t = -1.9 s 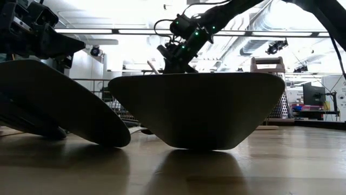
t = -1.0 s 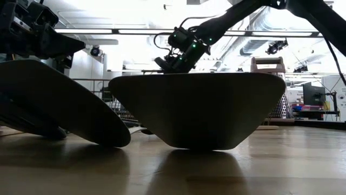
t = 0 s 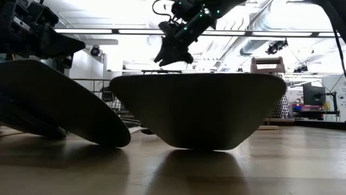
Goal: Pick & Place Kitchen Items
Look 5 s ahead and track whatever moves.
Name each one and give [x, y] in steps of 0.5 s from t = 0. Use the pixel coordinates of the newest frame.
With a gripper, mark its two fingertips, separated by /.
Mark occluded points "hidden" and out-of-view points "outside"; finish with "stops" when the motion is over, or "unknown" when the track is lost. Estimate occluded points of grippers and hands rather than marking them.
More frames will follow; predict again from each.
wooden spatula: [232, 128] [232, 128] [232, 128] [232, 128] [232, 128] [232, 128] [232, 128] [233, 128] [234, 128] [235, 128] [242, 128]
robot's right gripper: [157, 61]/[160, 65] [190, 64]/[187, 68] [222, 93]/[212, 95] [226, 111]/[214, 106] [229, 110]/[214, 105] [227, 122]/[214, 116] [222, 124]/[216, 119] [221, 123]/[214, 118] [217, 131]/[211, 126] [216, 131]/[211, 128] [223, 133]/[217, 131]

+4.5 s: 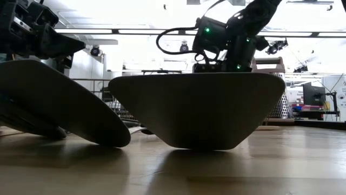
wooden spatula: [235, 128] [242, 128] [250, 129] [254, 125] [254, 112] [254, 100] [232, 76] [196, 44] [171, 38] [164, 67] hidden
robot's right gripper: [216, 131]/[211, 128] [223, 133]/[217, 131] [231, 135]/[227, 133] [232, 135]/[231, 135] [233, 130]/[233, 129] [227, 99]/[226, 100] [211, 63]/[211, 65] [182, 31]/[183, 34] [163, 29]/[165, 31] [158, 62]/[160, 63] [160, 84]/[162, 85]

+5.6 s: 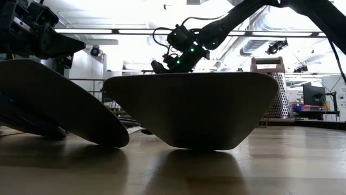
robot's right gripper: [158, 92]/[161, 93] [157, 91]/[160, 92] [157, 92]/[160, 94] [156, 93]/[160, 94] [153, 91]/[159, 94] [153, 76]/[159, 80] [160, 67]/[165, 70] [170, 55]/[174, 60] [167, 52]/[168, 56] [149, 82]/[151, 82] [135, 109]/[140, 106]

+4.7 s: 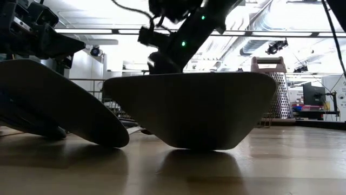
robot's right gripper: [143, 97]/[147, 95] [134, 113]/[139, 109] [135, 119]/[140, 114] [137, 120]/[142, 113] [135, 120]/[142, 113] [130, 121]/[139, 115] [133, 122]/[141, 117] [135, 125]/[141, 122] [137, 125]/[139, 124] [137, 125]/[137, 124] [131, 123]/[132, 122]

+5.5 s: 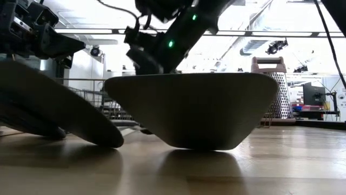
metal table knife: [142, 99] [166, 68] [200, 51] [228, 58] hidden hidden hidden hidden hidden hidden hidden
robot's right gripper: [133, 100]/[133, 100] [159, 72]/[159, 72] [193, 50]/[193, 50] [223, 61]/[223, 61] [230, 79]/[230, 79] [223, 101]/[224, 102] [224, 113]/[225, 114] [224, 111]/[225, 111] [223, 111]/[225, 111] [225, 120]/[226, 120] [225, 122]/[226, 122]

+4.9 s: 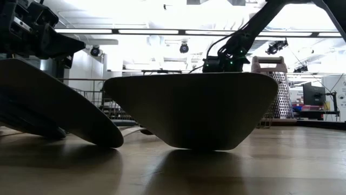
wide black spatula: [193, 108] [193, 108] [193, 108] [193, 108] [193, 108] [193, 108] [192, 108] [191, 107] [170, 107] [135, 89] [127, 48]
robot's right gripper: [225, 122]/[226, 122] [223, 121]/[227, 121] [216, 98]/[220, 100] [219, 74]/[219, 77] [222, 67]/[215, 68] [214, 94]/[194, 89] [212, 116]/[191, 108] [223, 122]/[198, 114] [223, 138]/[199, 133] [225, 138]/[216, 137] [225, 94]/[219, 95]

